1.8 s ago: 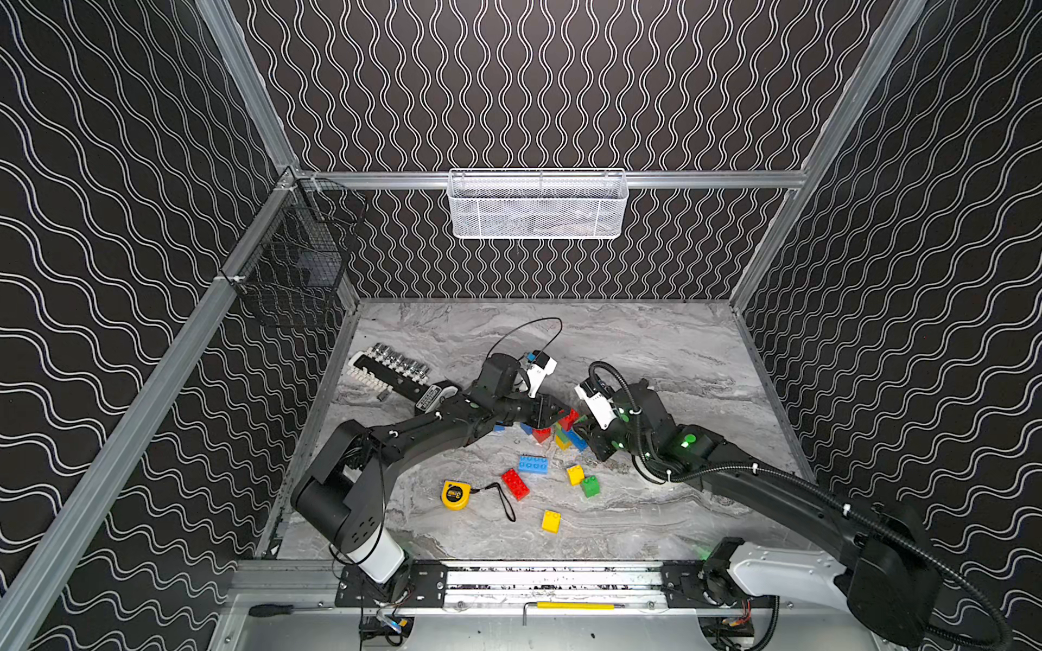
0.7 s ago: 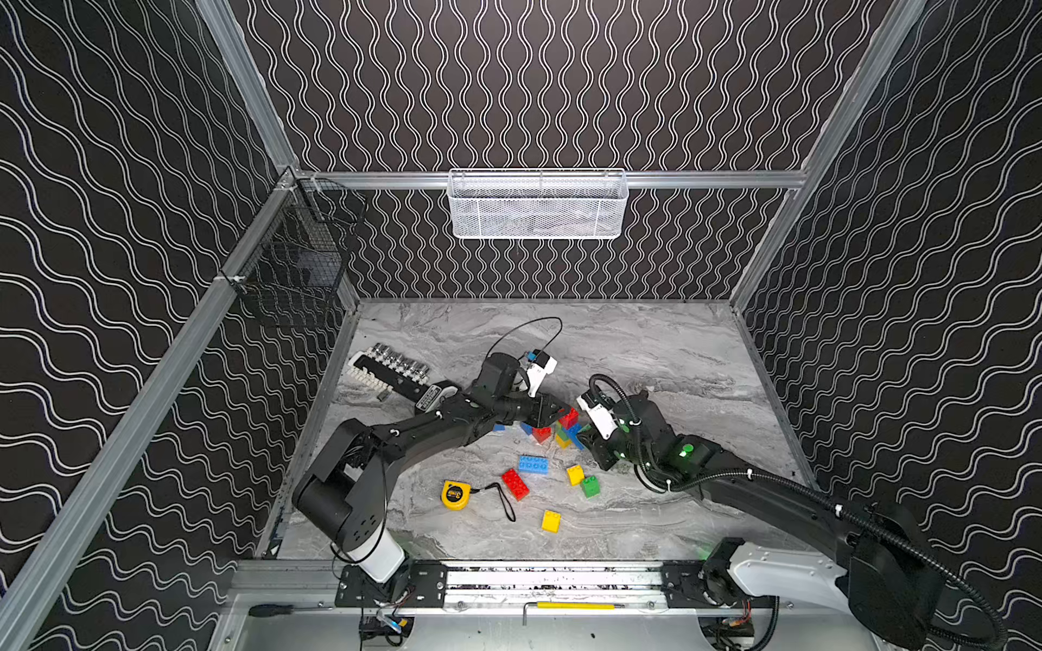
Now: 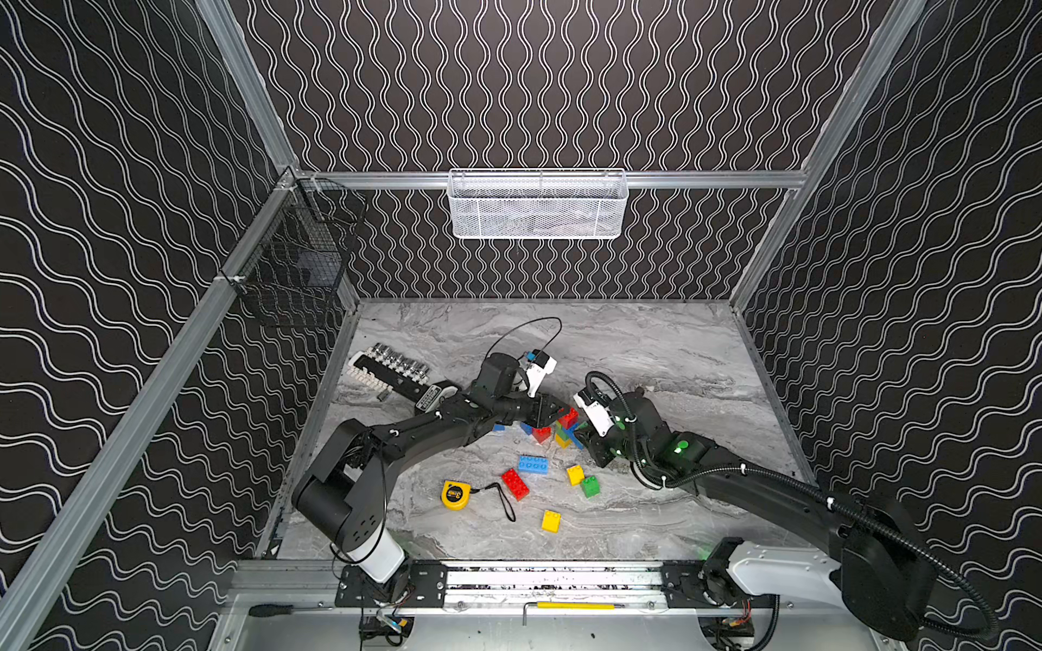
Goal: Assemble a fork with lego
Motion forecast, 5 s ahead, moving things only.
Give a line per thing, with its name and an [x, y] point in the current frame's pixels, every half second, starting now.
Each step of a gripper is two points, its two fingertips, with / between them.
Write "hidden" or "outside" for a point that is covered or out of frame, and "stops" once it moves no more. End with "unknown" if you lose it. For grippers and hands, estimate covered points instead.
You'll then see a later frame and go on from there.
robot's right gripper: [576, 433]/[586, 425] [575, 434]/[585, 425] [573, 434]/[583, 426] [574, 434]/[583, 426] [573, 434]/[582, 426] [574, 435]/[584, 427] [566, 429]/[592, 409] [579, 473]/[601, 457] [581, 490]/[605, 480] stops

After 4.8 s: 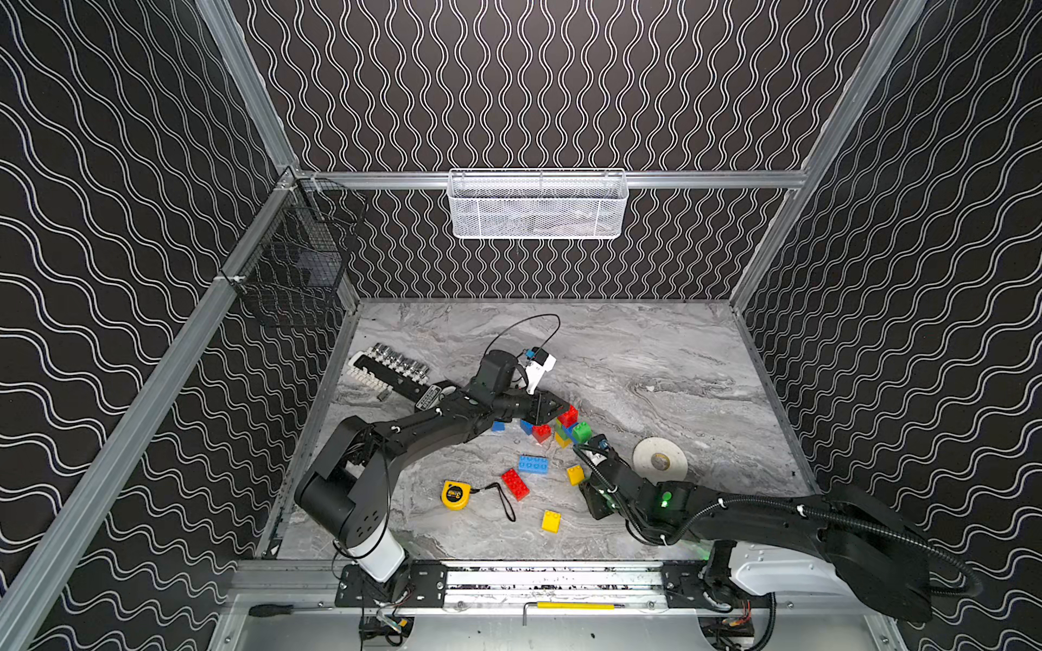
small green brick: [581, 433] [581, 433] [581, 433] [581, 433] [581, 432] [582, 430] [588, 424] [590, 418] [586, 411] [581, 407] [573, 406]
small green brick: [591, 485] [591, 485] [598, 476] [598, 466] [587, 463] [579, 457] [585, 449] [595, 444] [600, 436] [597, 424] [596, 418]
robot's left gripper: [561, 406]/[567, 408] [561, 406]/[566, 408] [561, 405]/[566, 407] [558, 403]/[566, 406] [561, 394]/[571, 396] [567, 384]/[574, 385] [562, 391]/[568, 392] [551, 403]/[557, 404] [545, 414]/[551, 415] [544, 424]/[550, 425] [545, 440]/[551, 442]
robot's right gripper: [581, 486]/[598, 479] [583, 486]/[596, 481] [590, 477]/[600, 473] [588, 465]/[599, 461] [580, 464]/[590, 459] [566, 459]/[575, 454] [576, 446]/[586, 442] [587, 440]/[597, 437] [595, 436]/[605, 433] [591, 423]/[601, 420] [587, 418]/[596, 415]

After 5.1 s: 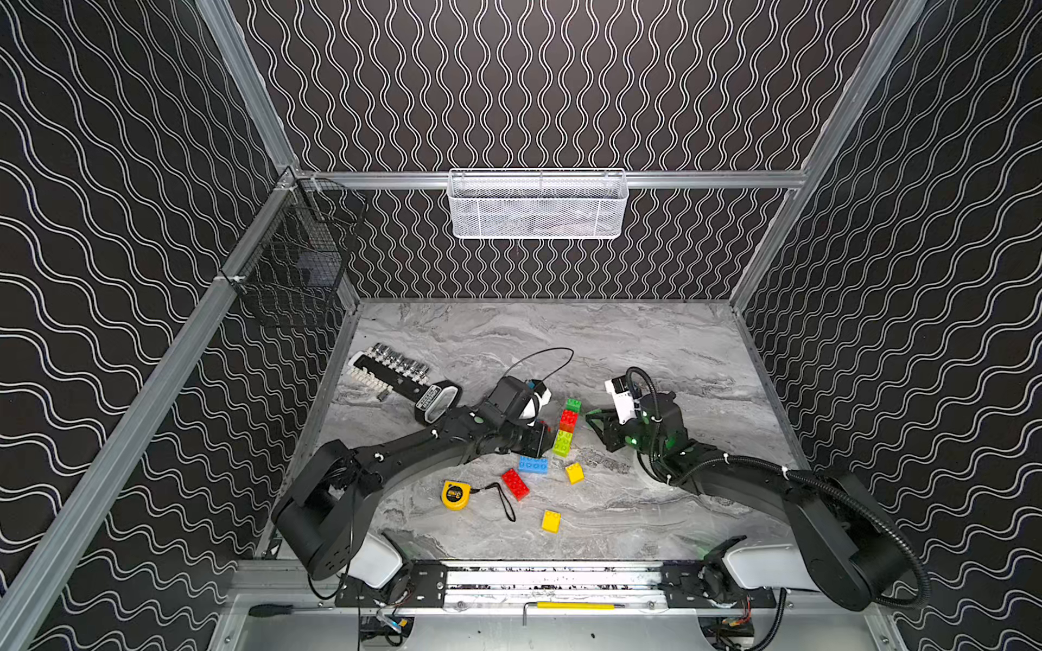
small green brick: [596, 417] [589, 412] [584, 413] [599, 407] [606, 417] [610, 430] [609, 434] [607, 435] [605, 438] [599, 439] [593, 441]
robot's left gripper: [547, 442]/[553, 444] [559, 447]/[566, 449] [565, 454]/[572, 456] [567, 454]/[574, 456] [561, 413]/[569, 416] [568, 403]/[576, 407] [567, 406]/[574, 410] stops
robot's right gripper: [587, 418]/[596, 414] [580, 416]/[587, 410] [573, 417]/[579, 410] [587, 409]/[594, 403] [605, 410]/[614, 406] [602, 433]/[613, 429] [601, 435]/[611, 431] [599, 436]/[610, 432] [598, 442]/[608, 436] [593, 449]/[603, 442] [586, 447]/[596, 440]

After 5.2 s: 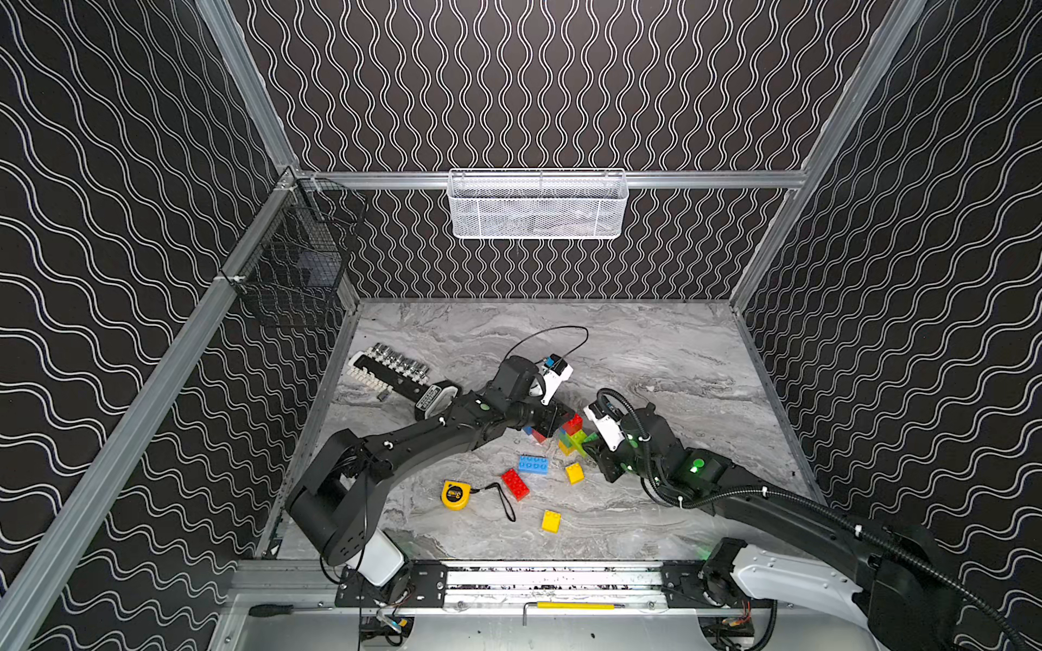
multicoloured lego assembly: [570, 433] [570, 433] [570, 433] [570, 433] [570, 433] [570, 433] [570, 433] [570, 435] [569, 444] [563, 454] [563, 454]
small green brick: [591, 441] [586, 438] [584, 438] [584, 436] [584, 436] [584, 436] [584, 436] [584, 439] [576, 444] [549, 450] [544, 465]
small yellow brick: [573, 472] [573, 472] [573, 472] [573, 472] [573, 472] [573, 472] [573, 472] [574, 473] [581, 482] [589, 493] [589, 493]
robot's left gripper: [568, 414]/[573, 417] [568, 413]/[573, 416] [568, 413]/[573, 416] [568, 412]/[572, 415] [568, 412]/[573, 415] [569, 412]/[573, 415] [568, 412]/[572, 415] [568, 412]/[572, 415] [571, 407]/[576, 410] [564, 403]/[569, 407] [516, 402]/[529, 406]
robot's right gripper: [584, 446]/[593, 438] [580, 443]/[590, 435] [579, 444]/[589, 436] [579, 441]/[589, 434] [580, 441]/[590, 434] [580, 442]/[589, 435] [579, 442]/[589, 435] [578, 424]/[604, 409] [577, 415]/[602, 403] [581, 416]/[607, 403] [571, 443]/[589, 421]

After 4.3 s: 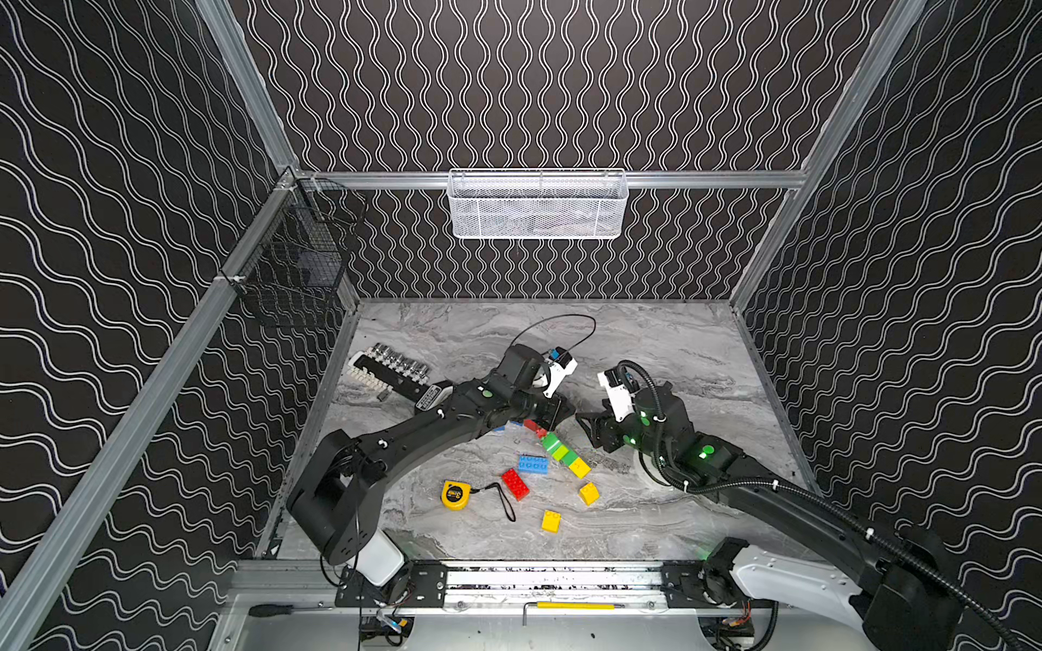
multicoloured lego assembly: [563, 454] [563, 454] [563, 454] [563, 454] [563, 452] [563, 448] [569, 435] [578, 425] stops
small green brick: hidden [550, 430] [550, 430] [550, 430] [549, 429] [549, 426] [559, 414] [573, 402] stops
small green brick: [552, 443] [545, 462] [544, 465] [544, 465] [545, 465] [548, 461] [552, 446] [558, 433] stops
robot's left gripper: [570, 408]/[575, 411] [536, 402]/[546, 406] [510, 402]/[522, 405] [509, 405]/[521, 409] [509, 407]/[521, 410] [509, 407]/[521, 410] [511, 406]/[523, 410] [521, 407]/[532, 410] [540, 395]/[547, 397] [550, 399]/[550, 399] [550, 408]/[550, 408]
robot's right gripper: [577, 416]/[602, 403] [579, 429]/[603, 412] [575, 445]/[588, 421] [571, 467]/[581, 441] [564, 465]/[576, 445] [565, 456]/[578, 440] [572, 443]/[587, 431] [581, 435]/[599, 425] [603, 429]/[625, 426] [616, 428]/[619, 429] [618, 438]/[618, 439]

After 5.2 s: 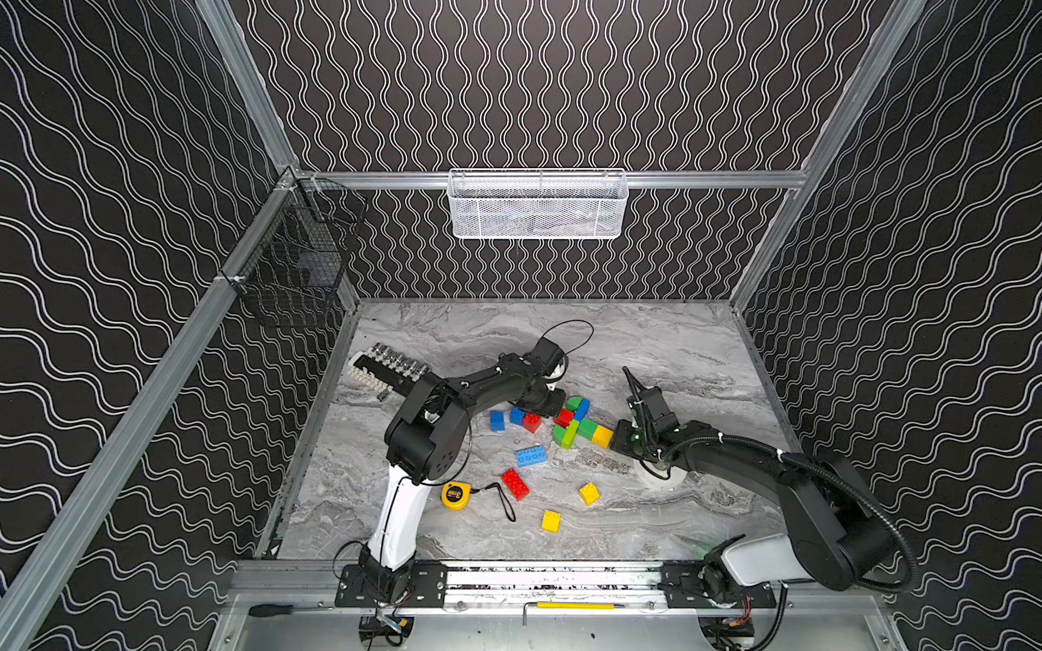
multicoloured lego assembly: [580, 425] [583, 425] [583, 425] [587, 421] [593, 410] [590, 396] [584, 384] stops
small green brick: [573, 402] [576, 402] [576, 402] [582, 399] [597, 391] [603, 380] [599, 369] stops
small green brick: [558, 433] [562, 433] [562, 433] [565, 427] [571, 409] [570, 386] [565, 373] hidden [565, 371] stops
robot's left gripper: [552, 411]/[553, 411] [558, 415]/[559, 415] [559, 416]/[560, 416] [561, 415]/[561, 415] [577, 392]/[577, 392] [557, 369]/[571, 372] [510, 374]/[532, 377] [461, 406]/[485, 402] [423, 413]/[442, 401] stops
robot's right gripper: [617, 441]/[617, 441] [613, 442]/[614, 442] [613, 438]/[614, 438] [614, 437]/[614, 438] [608, 440]/[611, 440] [597, 434]/[600, 435] [584, 414]/[597, 414] [525, 412]/[543, 399] [478, 412]/[498, 402] [478, 415]/[499, 408] [482, 419]/[504, 412]

